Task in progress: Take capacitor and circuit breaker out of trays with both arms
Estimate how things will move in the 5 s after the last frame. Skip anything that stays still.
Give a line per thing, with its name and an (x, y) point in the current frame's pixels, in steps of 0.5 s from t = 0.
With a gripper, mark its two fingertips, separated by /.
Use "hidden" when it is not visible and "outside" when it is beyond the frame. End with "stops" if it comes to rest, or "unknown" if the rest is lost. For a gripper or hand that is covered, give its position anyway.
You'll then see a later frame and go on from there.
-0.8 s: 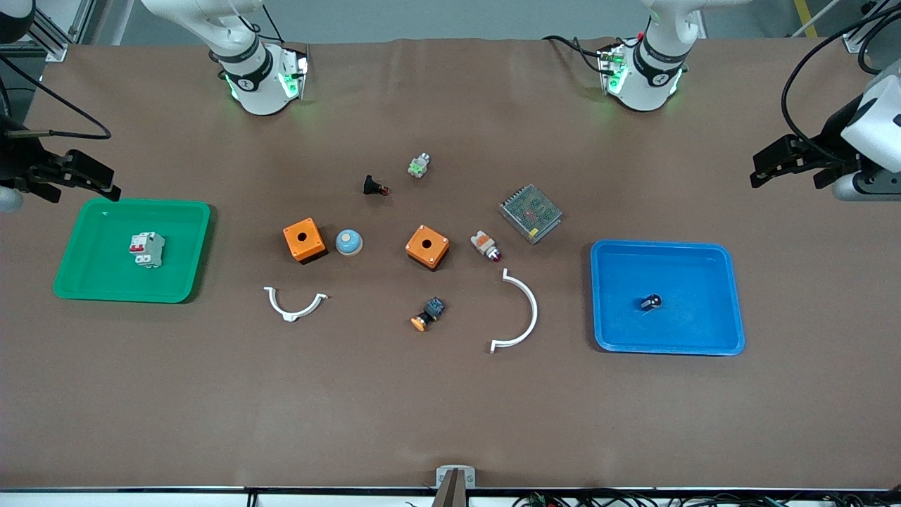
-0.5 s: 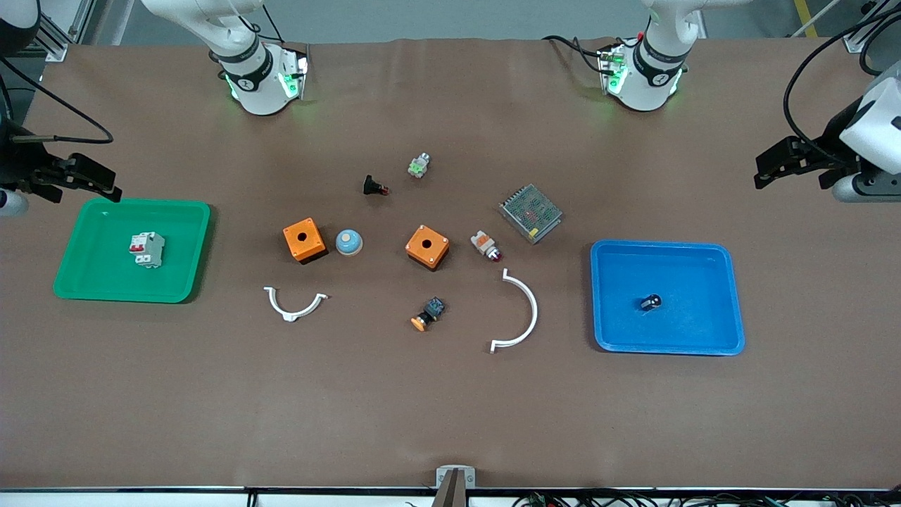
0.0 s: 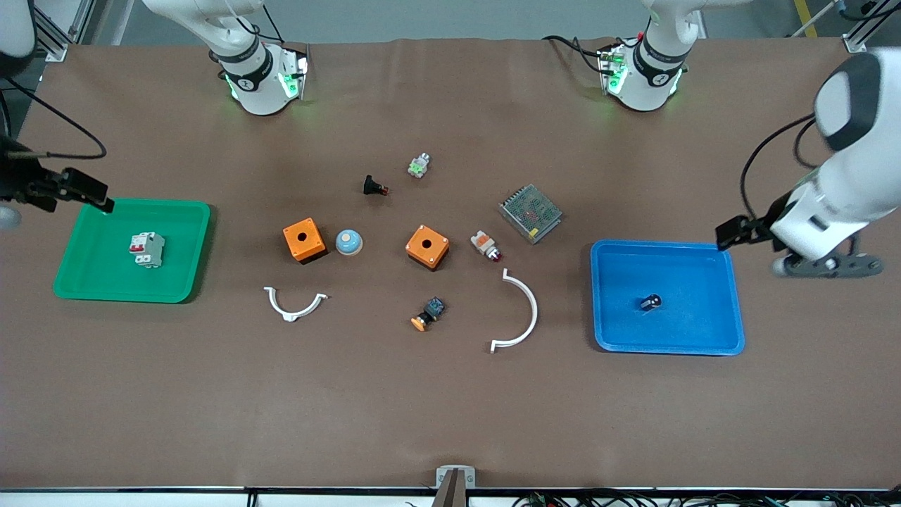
white circuit breaker: (146, 249) (146, 249) (146, 249) (146, 249) (146, 249) (146, 249) (144, 249) (119, 266) (157, 288) (256, 300) (335, 297)
small black capacitor: (650, 303) (650, 303) (650, 303) (650, 303) (650, 303) (649, 303) (568, 292) (506, 296) (487, 302) (500, 303) (500, 303)
robot's left gripper: (722, 245)/(773, 245) (670, 280)/(711, 281) (650, 303)/(679, 301) (638, 306)/(665, 303) (639, 304)/(659, 302) (645, 310)/(658, 309) (573, 301)/(587, 298) (503, 300)/(516, 296) (492, 306)/(506, 302) (502, 324)/(538, 312) (618, 321)/(663, 305)
robot's right gripper: (58, 206)/(111, 207) (70, 232)/(114, 230) (89, 255)/(128, 252) (103, 256)/(140, 252) (111, 250)/(147, 247) (127, 244)/(158, 241) (140, 243)/(155, 242) (92, 258)/(110, 255) (144, 283)/(162, 277) (245, 290)/(263, 284) (326, 283)/(342, 279)

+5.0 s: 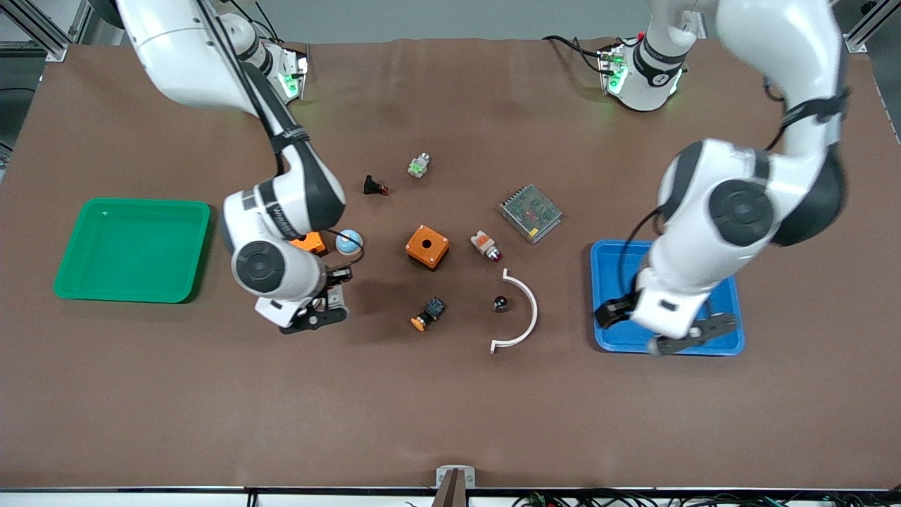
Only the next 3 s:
white circuit breaker: (332, 297) (357, 300) stops
robot's left gripper: (605, 324)/(649, 308) (711, 264)/(767, 254) (754, 204)/(815, 199) (757, 183)/(818, 178) (746, 180)/(806, 177) (732, 178)/(791, 177) (734, 178)/(792, 176)
robot's right gripper: (320, 284)/(337, 280) (350, 288)/(366, 286) (350, 294)/(368, 292) (297, 311)/(341, 311) (155, 291)/(205, 296) (64, 237)/(119, 236) (61, 214)/(117, 211)

